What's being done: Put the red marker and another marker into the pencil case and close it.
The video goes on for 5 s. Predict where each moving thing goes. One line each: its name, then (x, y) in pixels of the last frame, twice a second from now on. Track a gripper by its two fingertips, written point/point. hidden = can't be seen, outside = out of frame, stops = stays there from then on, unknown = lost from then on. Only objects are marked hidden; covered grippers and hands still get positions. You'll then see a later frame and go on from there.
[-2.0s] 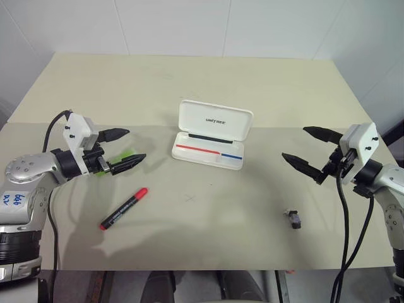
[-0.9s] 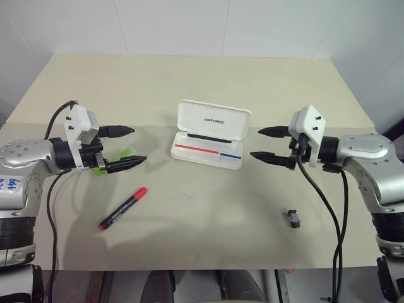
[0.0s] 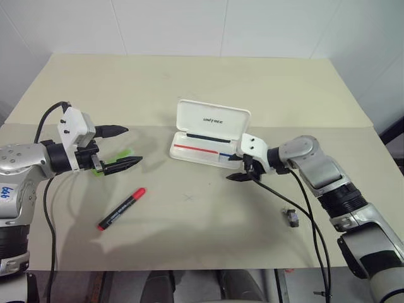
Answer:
white pencil case: (211, 134) (206, 133) (203, 155) (199, 169) (198, 171) (199, 170) stops
black marker with red cap: (123, 209) (119, 210) (119, 210) (119, 210) (119, 210) (119, 210) (119, 210) (119, 210) (118, 209) (117, 206) (127, 177)
left gripper: (128, 129)/(143, 158) (128, 127)/(143, 155) (133, 151)/(143, 181) (136, 153)/(145, 184) (130, 158)/(140, 188) (119, 173)/(130, 201) (108, 187)/(119, 215) (109, 200)/(120, 222) (112, 202)/(120, 216) (114, 203)/(119, 211) (127, 173)/(130, 184)
right gripper: (228, 159)/(226, 177) (223, 161)/(222, 166) (230, 181)/(229, 187) (229, 195)/(229, 200) (226, 183)/(227, 196) (224, 159)/(225, 185) (223, 135)/(224, 175) (220, 129)/(220, 171) (221, 124)/(217, 166) (221, 121)/(215, 162) (246, 125)/(237, 160)

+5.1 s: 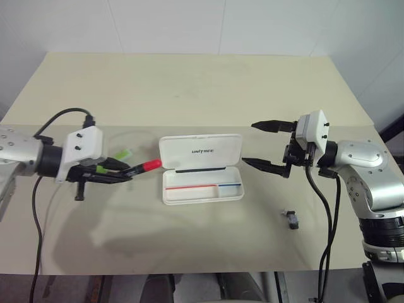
white pencil case: (201, 168) (205, 167) stops
black marker with red cap: (129, 172) (187, 170) (196, 168) (203, 174) (203, 178) (201, 176) (199, 175) stops
green highlighter: (110, 163) (116, 162) hidden hidden hidden (116, 160) (116, 162) (116, 164) (132, 166) (158, 171) (184, 176)
left gripper: (130, 167)/(133, 179) (186, 165)/(187, 176) (195, 164)/(196, 172) (207, 162)/(203, 178) (183, 160)/(180, 186) (126, 151)/(131, 178) (106, 150)/(114, 170) (116, 155)/(121, 168) (133, 159)/(137, 170) (160, 164)/(163, 176) (186, 169)/(189, 181)
right gripper: (251, 126)/(242, 159) (264, 132)/(252, 163) (260, 135)/(247, 170) (257, 133)/(243, 168) (248, 130)/(236, 166) (228, 120)/(220, 160) (220, 113)/(213, 157) (223, 113)/(215, 157) (231, 121)/(223, 162) (244, 135)/(235, 171) (257, 149)/(247, 181)

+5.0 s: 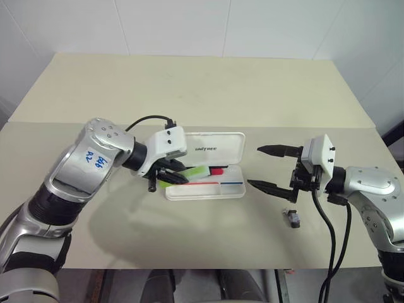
green highlighter: (184, 176) (191, 183) (194, 187) (196, 189) (196, 189) (198, 189) (198, 189) (198, 189) (197, 190) (194, 191) (192, 191)
small dark wrapped eraser: (294, 219) (294, 219) (294, 219) (294, 219) (295, 219) (297, 220) (297, 220) (297, 220) (297, 216) (297, 204) (289, 193)
left gripper: (186, 169)/(189, 181) (196, 173)/(195, 191) (202, 173)/(197, 198) (203, 165)/(200, 195) (189, 149)/(187, 184) (178, 161)/(173, 196) (179, 166)/(175, 201) (177, 167)/(173, 201) (174, 165)/(170, 199) (173, 163)/(170, 197) (172, 160)/(170, 195)
right gripper: (257, 149)/(247, 181) (258, 150)/(247, 181) (259, 150)/(246, 181) (263, 153)/(251, 183) (279, 165)/(269, 194) (309, 191)/(298, 217) (319, 204)/(303, 223) (315, 208)/(294, 220) (308, 204)/(289, 213) (302, 196)/(292, 204) (290, 188)/(287, 196)

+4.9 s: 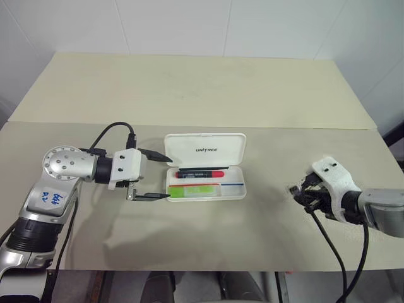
white pencil case: (205, 167) (205, 167) (205, 167) (205, 167) (205, 167) (205, 167) (205, 167) (205, 167) (206, 173) (207, 183) (207, 183)
small dark wrapped eraser: (297, 194) (257, 185) (231, 184) (230, 189) (232, 189) (232, 189) (232, 189) (232, 189) (232, 189) hidden hidden
left gripper: (173, 161)/(170, 195) (168, 158)/(167, 192) (160, 156)/(160, 190) (156, 156)/(157, 189) (153, 146)/(155, 179) (144, 131)/(149, 157) (144, 145)/(145, 147) (166, 139)/(167, 143) (179, 147)/(179, 150) (195, 172)/(196, 175) (201, 174)/(201, 177)
right gripper: (297, 190)/(294, 198) (259, 181)/(258, 189) (233, 178)/(232, 187) (229, 173)/(231, 195) (229, 140)/(230, 174) (256, 140)/(255, 176) (262, 132)/(258, 167) (258, 127)/(251, 162) (256, 126)/(249, 161) (254, 130)/(246, 164) (252, 135)/(242, 169)

